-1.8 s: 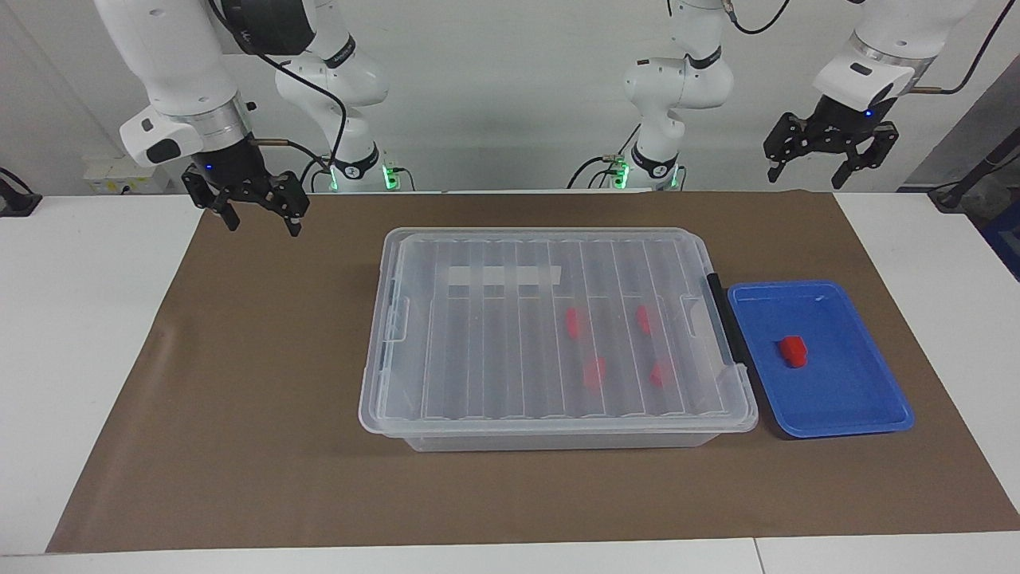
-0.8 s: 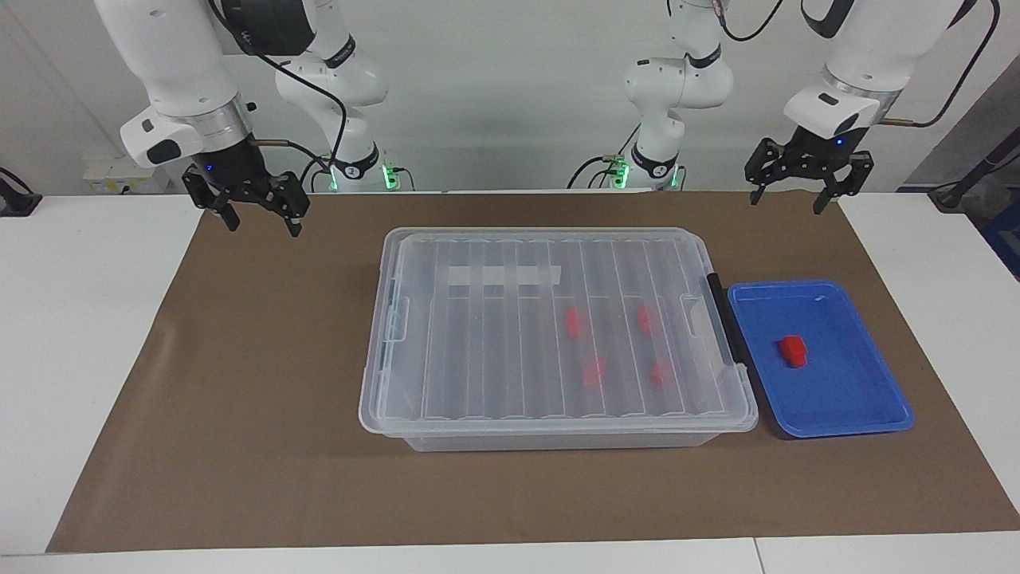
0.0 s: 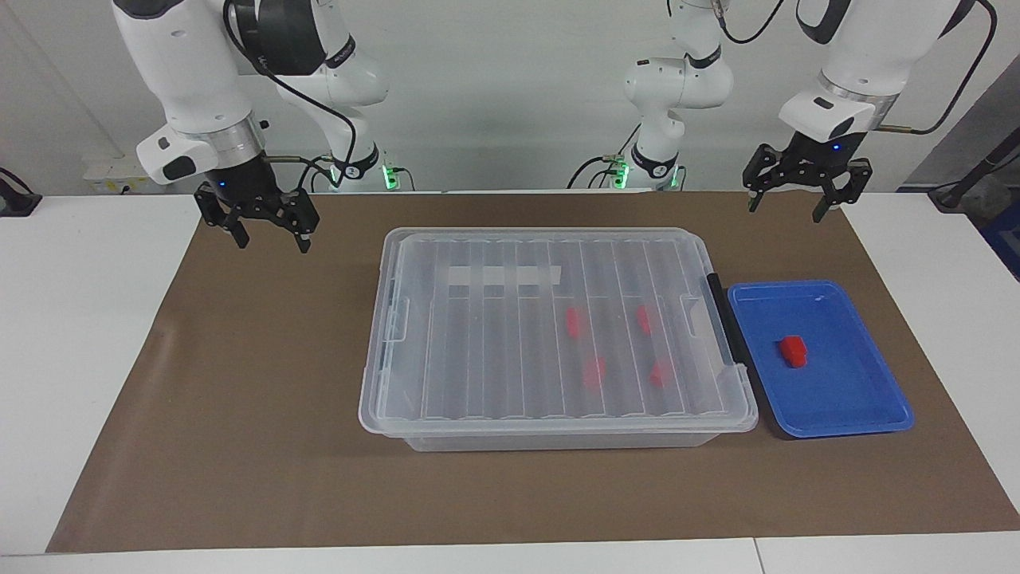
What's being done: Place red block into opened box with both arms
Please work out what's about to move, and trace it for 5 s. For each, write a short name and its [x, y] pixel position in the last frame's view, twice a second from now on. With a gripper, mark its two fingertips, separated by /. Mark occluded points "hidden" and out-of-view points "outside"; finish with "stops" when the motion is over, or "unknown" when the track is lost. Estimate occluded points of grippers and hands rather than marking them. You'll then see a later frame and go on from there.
clear plastic lid: [548, 324] [548, 324] [548, 324] [548, 324] [548, 324] [544, 324] [509, 324] [475, 324] [437, 324] [418, 324] [412, 324]
robot's left gripper: [756, 208]/[816, 216] [757, 208]/[817, 216] [762, 208]/[822, 216] [762, 208]/[822, 216] [762, 208]/[822, 216] [762, 208]/[822, 216] [758, 205]/[817, 213] [758, 196]/[816, 204] [790, 250]/[843, 248] [791, 312]/[838, 306] [804, 346]/[844, 336]
robot's right gripper: [247, 244]/[304, 248] [308, 266]/[361, 270] [344, 294]/[394, 298] [354, 307]/[398, 310] [354, 310]/[390, 312] [344, 313]/[378, 314] [308, 318]/[343, 317] [275, 322]/[311, 319] [233, 324]/[270, 318] [221, 324]/[260, 317] [215, 323]/[254, 317]

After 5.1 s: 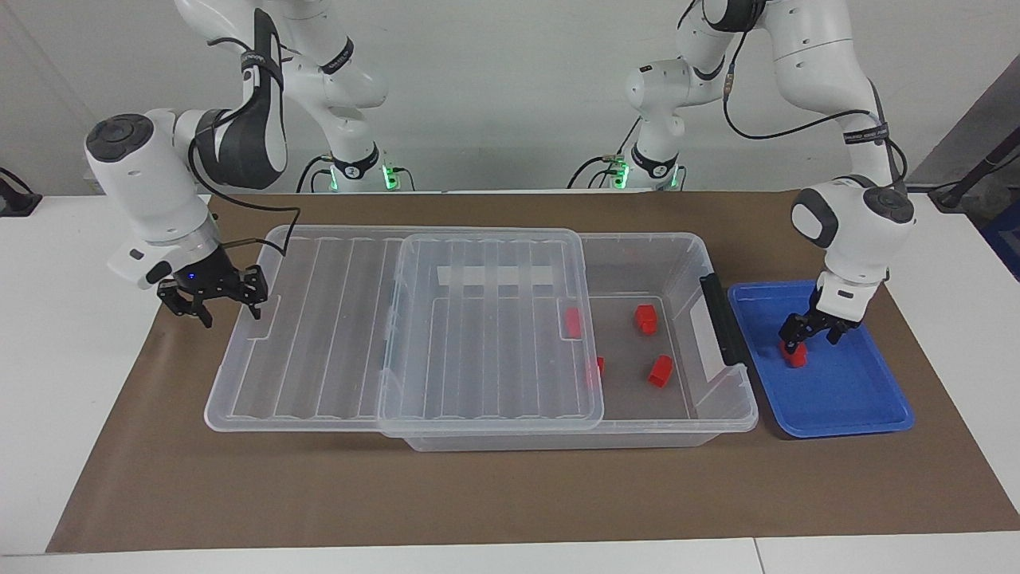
red block: [794, 351] [794, 351] [794, 351] [799, 352] [805, 337] [796, 277] [710, 284] [676, 310] [647, 328] [625, 338] [618, 344]
robot's left gripper: [796, 351]/[835, 341] [783, 354]/[824, 346] [778, 352]/[819, 349] [790, 354]/[806, 353] [814, 318]/[831, 317] [776, 274]/[792, 270] [695, 283]/[712, 277] [644, 320]/[659, 313] [636, 331]/[648, 324] [613, 345]/[625, 338] [608, 350]/[620, 343]
robot's right gripper: [213, 323]/[255, 316] [216, 299]/[272, 294] [242, 255]/[300, 253] [234, 235]/[294, 234] [233, 226]/[293, 225] stops

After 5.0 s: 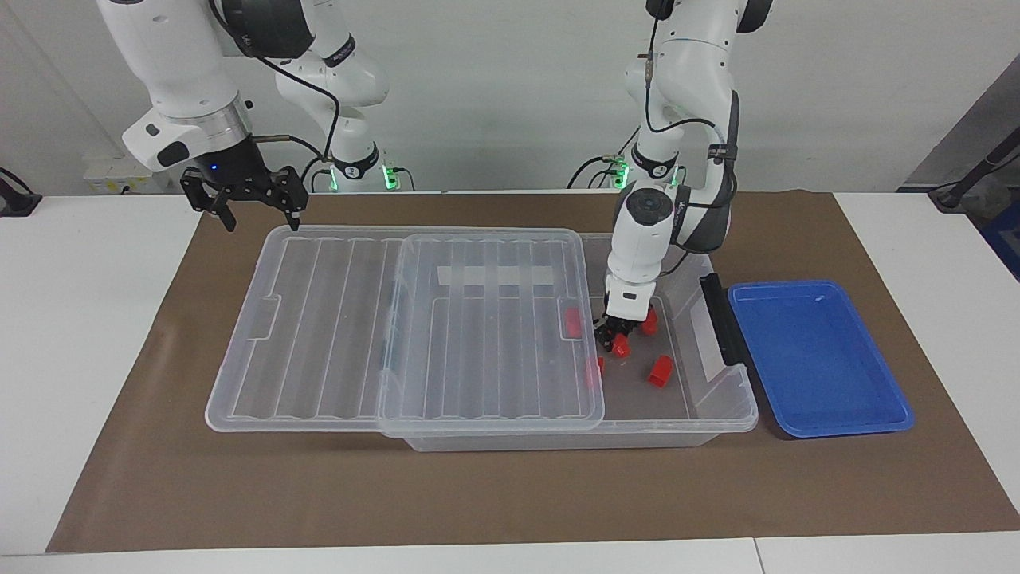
clear plastic lid: [411, 324] [411, 324] [411, 324] [411, 324] [411, 324] [411, 324] [411, 324] [411, 324] [412, 324] [420, 324] [484, 322]
robot's left gripper: [608, 350]/[620, 343] [612, 349]/[625, 343] [606, 350]/[631, 338] [616, 339]/[642, 326] [649, 305]/[677, 289] [771, 235]/[825, 229] [817, 203]/[873, 207] [759, 214]/[818, 225] [725, 228]/[783, 231] [731, 229]/[788, 231] [742, 233]/[799, 234]
robot's right gripper: [234, 227]/[294, 226] [234, 227]/[293, 227] [234, 227]/[293, 227] [234, 227]/[293, 227] [234, 227]/[293, 227] [214, 245]/[271, 247] [175, 306]/[210, 308] [191, 324]/[219, 325] [213, 326]/[229, 326] [248, 328]/[253, 328] [299, 327]/[303, 326]

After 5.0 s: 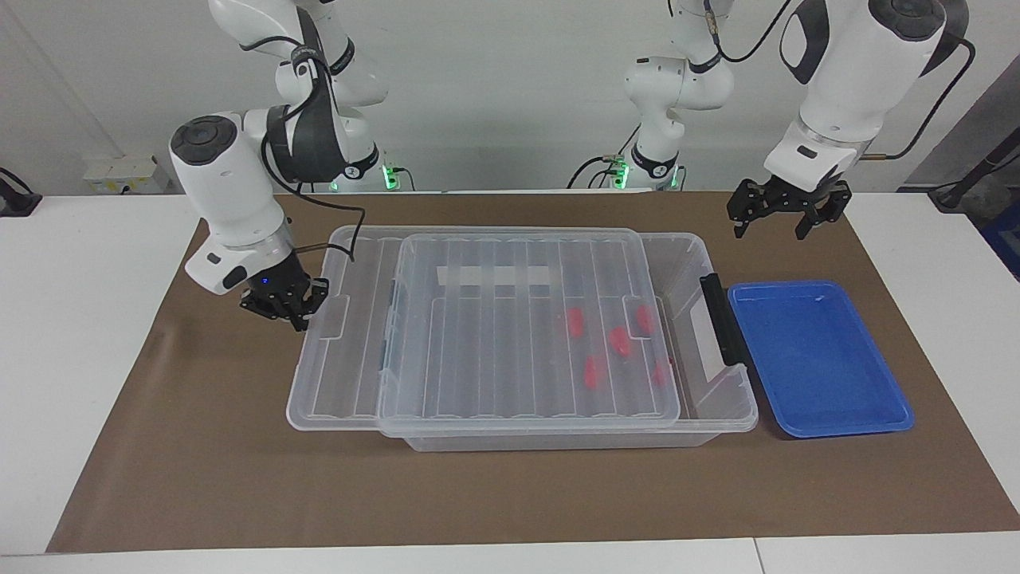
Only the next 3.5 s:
clear plastic lid: [483, 322] [529, 322] [540, 321] [546, 320] stops
robot's right gripper: [298, 327]/[302, 326] [347, 320]/[352, 319] [355, 318]/[362, 317] [364, 316]/[371, 314] [337, 308]/[362, 304] [259, 280]/[313, 280] [217, 248]/[273, 251] [228, 225]/[284, 228]

